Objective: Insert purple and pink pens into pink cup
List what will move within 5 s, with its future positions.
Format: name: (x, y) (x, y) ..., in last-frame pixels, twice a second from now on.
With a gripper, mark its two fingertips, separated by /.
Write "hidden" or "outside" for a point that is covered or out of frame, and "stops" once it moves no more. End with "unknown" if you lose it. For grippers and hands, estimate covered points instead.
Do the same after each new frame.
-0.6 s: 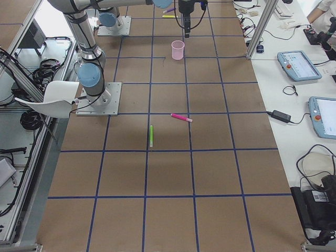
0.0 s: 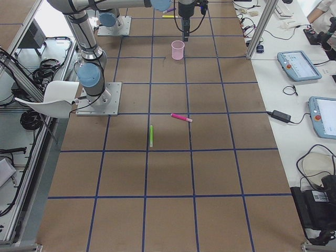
pink pen: (182, 118) (182, 118) (182, 118) (182, 118) (182, 118) (182, 118) (181, 121) (183, 96) (186, 69) (183, 53) (181, 39)
robot's left gripper: outside outside outside outside outside/(179, 1) (172, 1)/(177, 5) (171, 5)/(176, 9) (171, 7)/(176, 11) (172, 9)/(175, 12) (172, 10)/(174, 11) (176, 2)/(177, 3)
robot's right gripper: (185, 31)/(186, 42) (183, 58)/(182, 69) (176, 91)/(172, 102) (173, 105)/(168, 116) (177, 109)/(172, 119) (175, 114)/(173, 119) (172, 119)/(171, 121) (173, 103)/(172, 105) (177, 62)/(176, 64) (179, 27)/(177, 29) (175, 19)/(173, 20)

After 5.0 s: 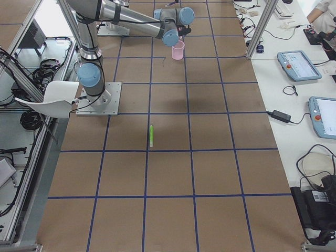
pink pen: (181, 39) hidden hidden hidden (177, 49) stops
purple pen: (172, 4) hidden hidden hidden hidden hidden (187, 31) (185, 36) (184, 39) (182, 43) (181, 46)
robot's left gripper: (175, 3)/(176, 4) outside outside outside (199, 6)/(200, 7) (195, 19)/(196, 21) (191, 27)/(192, 28) (188, 32)/(189, 33) (186, 35)/(187, 36) (185, 32)/(189, 36) (187, 24)/(191, 32)
robot's right gripper: (176, 19)/(173, 20) (174, 23)/(172, 23) (176, 28)/(173, 29) (193, 34)/(182, 39) (198, 46)/(190, 56) (184, 41)/(181, 52) (178, 35)/(179, 46) stops

